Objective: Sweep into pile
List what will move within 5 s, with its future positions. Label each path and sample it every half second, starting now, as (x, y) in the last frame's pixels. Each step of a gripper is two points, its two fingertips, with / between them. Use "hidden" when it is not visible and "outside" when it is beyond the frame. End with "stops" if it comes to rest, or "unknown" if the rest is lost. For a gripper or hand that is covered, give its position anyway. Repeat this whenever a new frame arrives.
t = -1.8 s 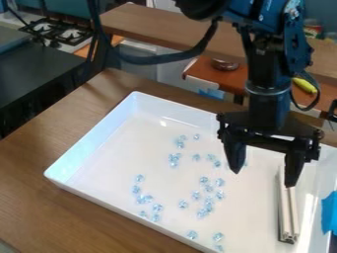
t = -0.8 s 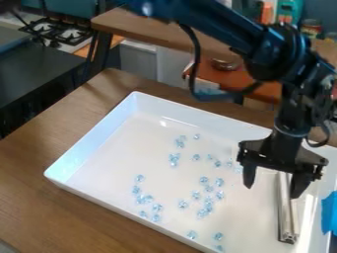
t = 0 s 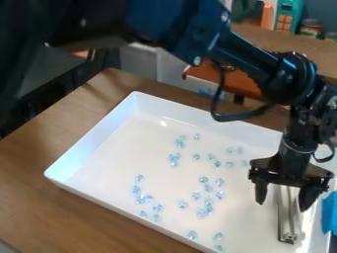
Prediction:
silver metal bar: (287, 204) (284, 205) (278, 205) (268, 203) (233, 193) (192, 183) (152, 175) (147, 173) (142, 170) (191, 193) (240, 216)
small blue crystal beads: (191, 186) (191, 186) (190, 186) (190, 186) (186, 186) (175, 184) (157, 182) (152, 181) (146, 180) stops
black robot gripper: (260, 204)/(302, 211) (266, 208)/(296, 213) (266, 210)/(289, 213) (257, 208)/(279, 212) (223, 196)/(244, 201) (183, 184)/(203, 190) (144, 175)/(161, 182) (139, 172)/(156, 180) (134, 168)/(152, 177) (181, 192)/(201, 200) (227, 215)/(251, 222)

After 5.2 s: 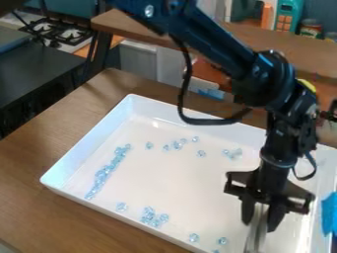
silver metal bar: (259, 225) (238, 227) (199, 208) (207, 210) (215, 212) (224, 214) (201, 207) (172, 199) (147, 190) (107, 179) (135, 167)
small blue crystal beads: (146, 180) (146, 180) (144, 179) (144, 179) (144, 179) (144, 179) (143, 178) (141, 178) (135, 175) (123, 171) (122, 171)
black robot gripper: (246, 224)/(271, 231) (227, 227)/(250, 234) (188, 210)/(209, 217) (196, 212)/(217, 219) (204, 215)/(226, 221) (213, 217)/(234, 224) (191, 210)/(212, 217) (163, 200)/(183, 208) (140, 189)/(158, 198) (100, 177)/(116, 187) (128, 165)/(146, 173)

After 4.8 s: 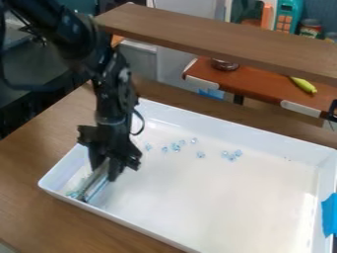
silver metal bar: (102, 174) (180, 161) (235, 168) (260, 169) (245, 160) (216, 156) (184, 147) (161, 139) (143, 132) (184, 140) (177, 149)
small blue crystal beads: (122, 171) (122, 171) (122, 171) (122, 171) (122, 171) (120, 170) (115, 169) stops
black robot gripper: (95, 171)/(112, 181) (172, 160)/(191, 167) (225, 171)/(246, 175) (249, 173)/(271, 176) (235, 164)/(255, 166) (206, 160)/(226, 162) (175, 152)/(194, 153) (152, 144)/(171, 145) (135, 137)/(153, 138) (175, 145)/(195, 145) (168, 154)/(188, 155)

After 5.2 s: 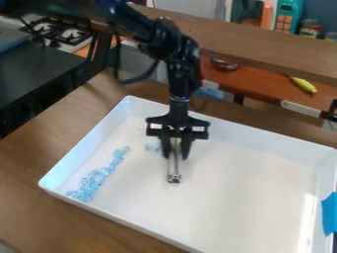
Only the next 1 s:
silver metal bar: (175, 153) (135, 149) (122, 145)
small blue crystal beads: (113, 168) (104, 169) (102, 169)
black robot gripper: (166, 158)/(185, 159) (127, 153)/(145, 155) (114, 149)/(132, 152)

